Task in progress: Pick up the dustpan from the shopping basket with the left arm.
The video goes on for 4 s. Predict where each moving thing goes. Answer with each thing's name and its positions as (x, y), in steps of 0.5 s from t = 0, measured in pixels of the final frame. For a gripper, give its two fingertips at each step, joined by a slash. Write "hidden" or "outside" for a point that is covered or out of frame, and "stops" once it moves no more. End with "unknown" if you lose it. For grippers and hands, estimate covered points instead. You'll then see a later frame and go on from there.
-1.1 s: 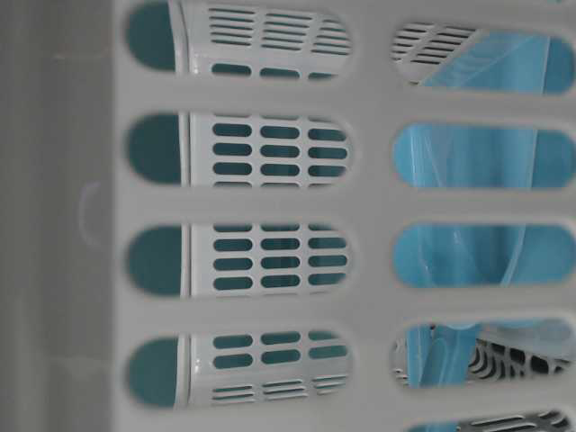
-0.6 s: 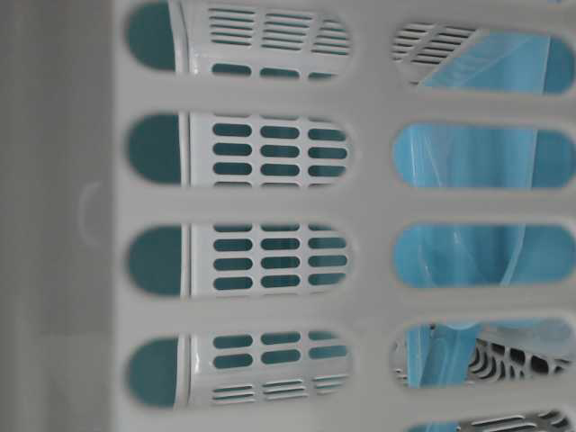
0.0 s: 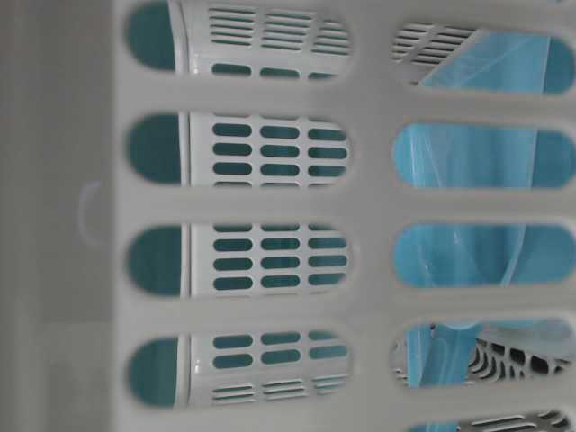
blue plastic dustpan: (495, 193) (494, 194) (423, 197) (352, 201) (311, 203) hidden hidden hidden hidden
black robot gripper: outside (311, 364)/(297, 333) (315, 351)/(301, 322) (320, 339)/(304, 311) (322, 331)/(306, 304) outside outside outside outside

